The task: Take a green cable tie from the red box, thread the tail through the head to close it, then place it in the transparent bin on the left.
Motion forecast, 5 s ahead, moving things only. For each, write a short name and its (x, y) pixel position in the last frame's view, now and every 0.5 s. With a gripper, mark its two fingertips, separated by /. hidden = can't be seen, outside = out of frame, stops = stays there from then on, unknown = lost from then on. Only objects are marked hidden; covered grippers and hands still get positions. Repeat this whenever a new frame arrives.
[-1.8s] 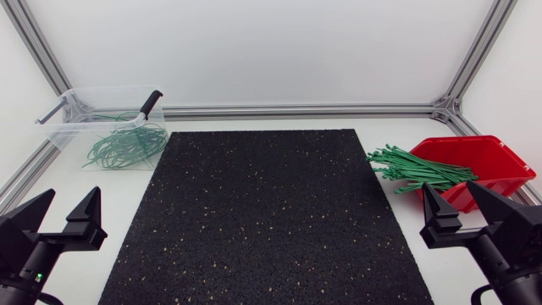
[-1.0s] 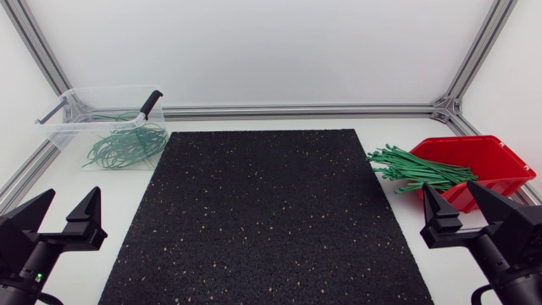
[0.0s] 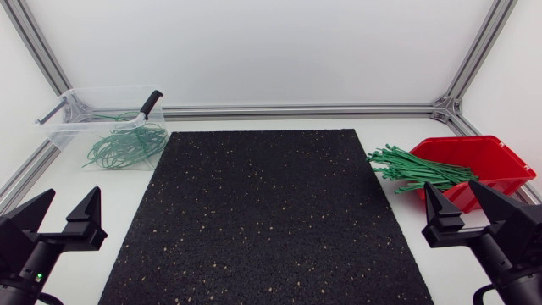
robot's right gripper: (422, 184)/(470, 182) (421, 184)/(470, 182) (433, 174)/(485, 172) (461, 135)/(519, 135) (464, 109)/(522, 110) (451, 102)/(500, 97) (441, 146)/(473, 122) (441, 173)/(450, 141) (426, 195)/(426, 170) (415, 204)/(413, 187) (413, 199)/(411, 185)

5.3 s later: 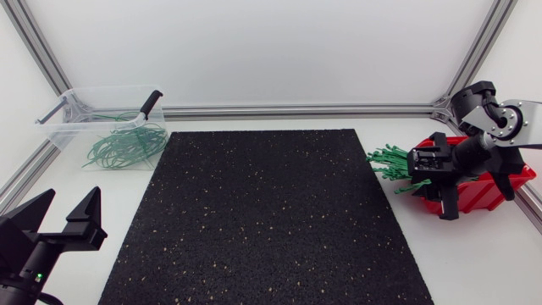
robot's right gripper: (412, 198)/(411, 184) (411, 195)/(411, 186) (411, 193)/(411, 187) (411, 190)/(411, 187) (411, 187)/(411, 186) (417, 173)/(417, 173) (416, 186)/(416, 178) (414, 191)/(413, 180) (412, 189)/(412, 183) (409, 189)/(409, 187) (409, 188)/(409, 188)

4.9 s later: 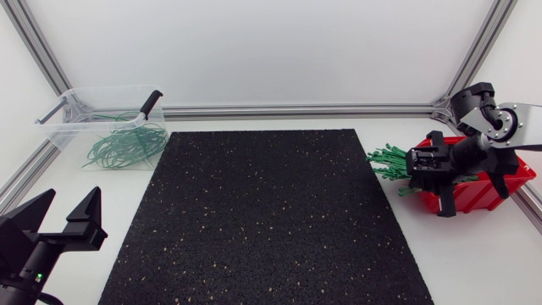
green cable tie: (441, 184) (444, 183) (458, 167) (480, 138) (457, 115) (397, 109) (324, 127) (269, 162) (255, 178) (259, 202) (262, 222)
robot's right gripper: (409, 188)/(409, 188) (410, 186)/(410, 186) (425, 167)/(425, 167) (455, 111)/(455, 111) (456, 61)/(456, 61) (399, 39)/(399, 39) (311, 56)/(311, 56) (264, 90)/(264, 90) (256, 114)/(256, 114) (270, 139)/(270, 139) (288, 142)/(300, 142)

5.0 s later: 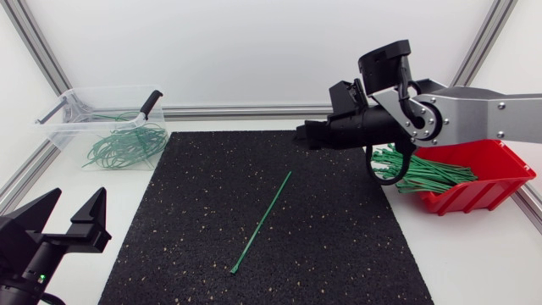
green cable tie: (262, 222) (262, 222) (262, 222) (262, 222) (262, 222) (262, 222) (262, 222) (262, 222) (265, 224) (283, 232) (285, 218)
robot's right gripper: (288, 142)/(300, 142) (270, 181)/(285, 165) (259, 222)/(265, 189) (261, 239)/(253, 203) (257, 262)/(240, 229) (250, 275)/(234, 249) (242, 280)/(229, 259) (237, 279)/(226, 261) (236, 277)/(230, 267) (236, 271)/(234, 267) (230, 244)/(229, 241)

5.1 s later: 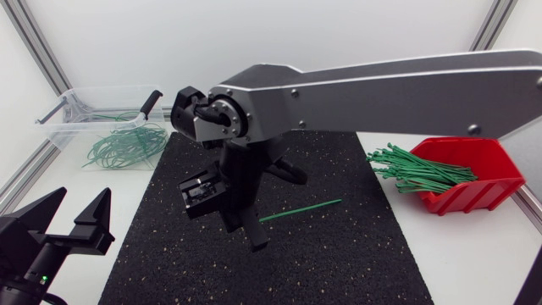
green cable tie: (285, 214) (279, 186) (272, 174) (265, 162) (258, 167) (257, 175) (254, 183) (252, 195) (253, 215) (246, 221) (240, 218)
robot's left gripper: (67, 189)/(114, 190) (72, 182)/(118, 183) (116, 166)/(151, 174) (158, 162)/(183, 189) (181, 153)/(196, 188) (193, 144)/(202, 180) (203, 144)/(208, 181) (216, 157)/(217, 198) (221, 170)/(217, 216) (229, 177)/(217, 228) (226, 180)/(211, 226)
robot's right gripper: (229, 235)/(227, 232) (223, 185)/(223, 182) (216, 142)/(216, 139) (207, 131)/(207, 128) (201, 134)/(201, 131) (197, 139)/(197, 137) (198, 143)/(197, 141) (202, 166)/(201, 164) (204, 174)/(202, 172) (199, 180)/(197, 178) (194, 175)/(191, 172)

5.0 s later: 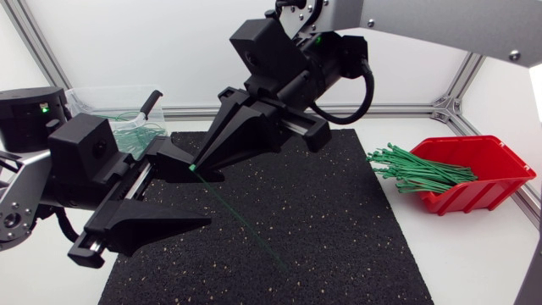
green cable tie: (240, 218) (242, 223) (238, 227) (245, 214) (231, 214) (235, 213) (238, 188) (237, 183) stops
robot's left gripper: (226, 180)/(211, 226) (223, 185)/(210, 219) (221, 185)/(212, 211) (217, 191)/(214, 199) (213, 188)/(213, 189) (215, 172)/(215, 172) (219, 146)/(219, 146) (220, 142)/(220, 142) (220, 137)/(220, 138) stops
robot's right gripper: (194, 175)/(191, 172) (199, 181)/(197, 178) (194, 185)/(191, 182) (195, 188)/(193, 184) (207, 174)/(198, 163) (224, 160)/(214, 145) (232, 162)/(231, 145) (226, 163)/(229, 146) (218, 159)/(222, 145) (215, 154)/(217, 148) (212, 152)/(212, 151)

